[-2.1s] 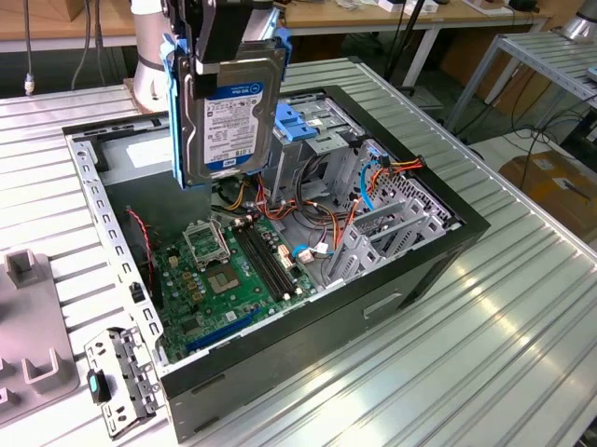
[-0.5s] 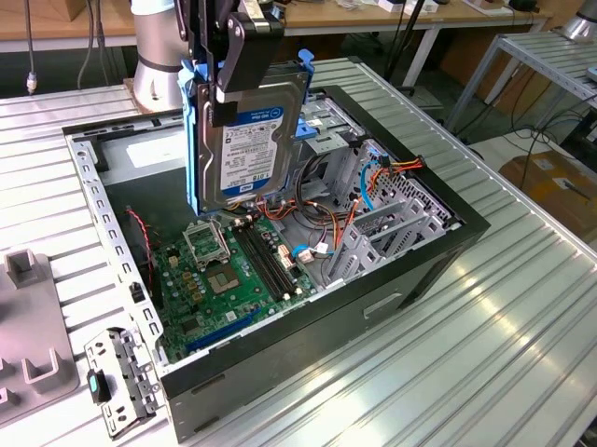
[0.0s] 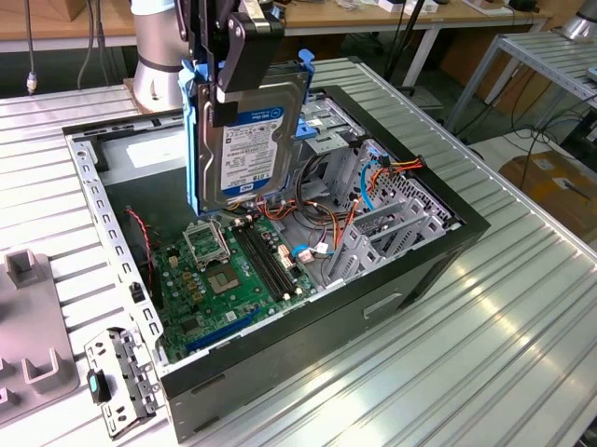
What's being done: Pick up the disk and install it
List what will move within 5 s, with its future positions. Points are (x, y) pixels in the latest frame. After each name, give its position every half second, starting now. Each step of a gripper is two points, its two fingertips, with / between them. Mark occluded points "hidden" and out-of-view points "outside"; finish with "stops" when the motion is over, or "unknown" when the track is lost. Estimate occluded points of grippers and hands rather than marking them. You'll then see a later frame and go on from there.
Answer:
hard disk in blue caddy: (246, 135) (259, 133) (281, 128) (302, 125) (312, 133) (323, 139) (333, 144) (348, 141) (355, 141) (361, 143) (368, 146)
gripper: (214, 106)/(227, 124) (225, 104)/(238, 122) (250, 100)/(264, 116) (278, 95)/(292, 110) (287, 102)/(302, 118) (298, 113)/(314, 130) (311, 115)/(327, 132) (328, 113)/(344, 129) (336, 111)/(352, 127) stops

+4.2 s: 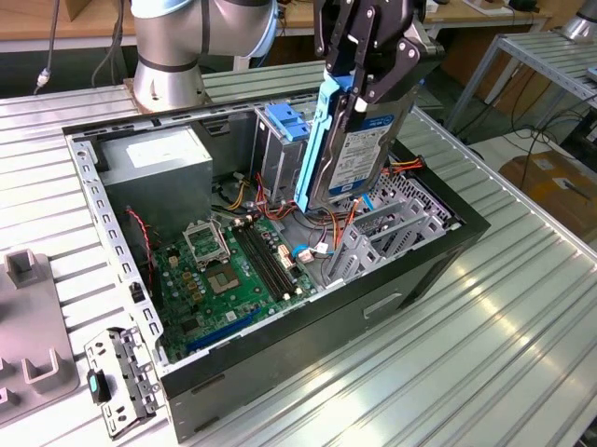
hard disk in blue caddy: (357, 141) (364, 144) (370, 147) (377, 151) (391, 157) (402, 161) (410, 163) (410, 166) (410, 168) (409, 171) (409, 173)
gripper: (336, 111)/(352, 127) (336, 111)/(353, 127) (344, 119)/(361, 135) (359, 123)/(377, 139) (375, 128)/(392, 145) (394, 130)/(412, 146) (402, 134)/(419, 149) (401, 139)/(418, 154) (402, 143)/(419, 159) stops

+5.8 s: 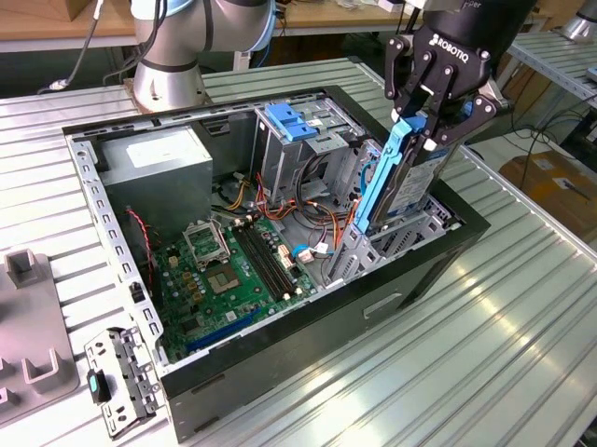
hard disk in blue caddy: (407, 173) (406, 174) (406, 174) (405, 175) (405, 176) (404, 177) (403, 180) (401, 185) (398, 190) (395, 195) (391, 202)
gripper: (400, 144)/(417, 159) (399, 145)/(416, 160) (398, 146)/(416, 161) (398, 147)/(415, 163) (398, 148)/(415, 163) (397, 148)/(415, 163) (395, 152)/(412, 167) (393, 157)/(409, 172) (390, 164)/(406, 179) (387, 171)/(403, 186) (384, 177)/(399, 192)

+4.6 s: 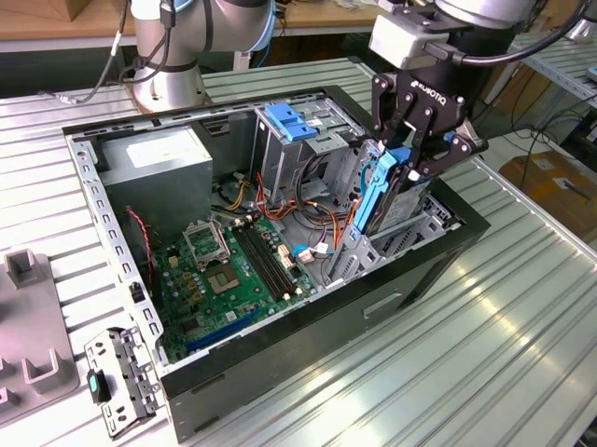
hard disk in blue caddy: (395, 197) (391, 203) (388, 208) (383, 219) (374, 241) (372, 246) stops
gripper: (386, 172)/(402, 187) (383, 179)/(399, 194) (380, 186)/(395, 200) (380, 187)/(396, 202) (377, 190)/(394, 208) (382, 207)/(383, 208) (381, 211)/(382, 211) (381, 211)/(382, 211) (381, 211)/(381, 211) (384, 210)/(385, 211) (391, 207)/(392, 208)

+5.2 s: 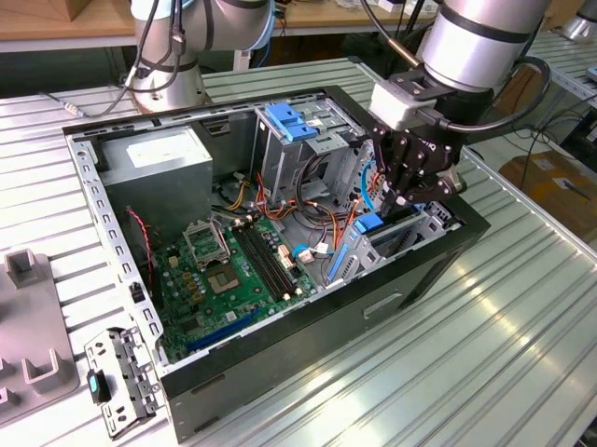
gripper: (392, 207)/(392, 208) (396, 201)/(396, 201) (403, 197)/(403, 197) (413, 192)/(414, 192) (415, 191)/(415, 191) (417, 187)/(418, 187) (423, 183)/(423, 183) (432, 178)/(433, 179) (435, 177)/(436, 177) (437, 174)/(438, 174) (438, 170)/(439, 170)

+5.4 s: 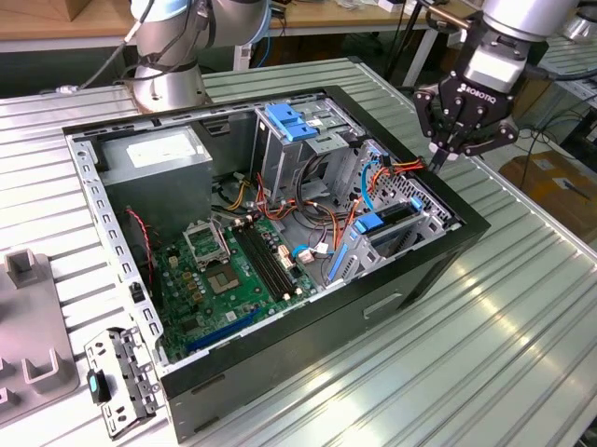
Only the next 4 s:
gripper: (435, 165)/(436, 165) (430, 160)/(430, 160) (425, 154)/(425, 155) (425, 154)/(426, 155) (425, 155)/(426, 155) (426, 154)/(431, 156) (424, 155)/(434, 157) (421, 156)/(435, 159) (418, 158)/(432, 160)

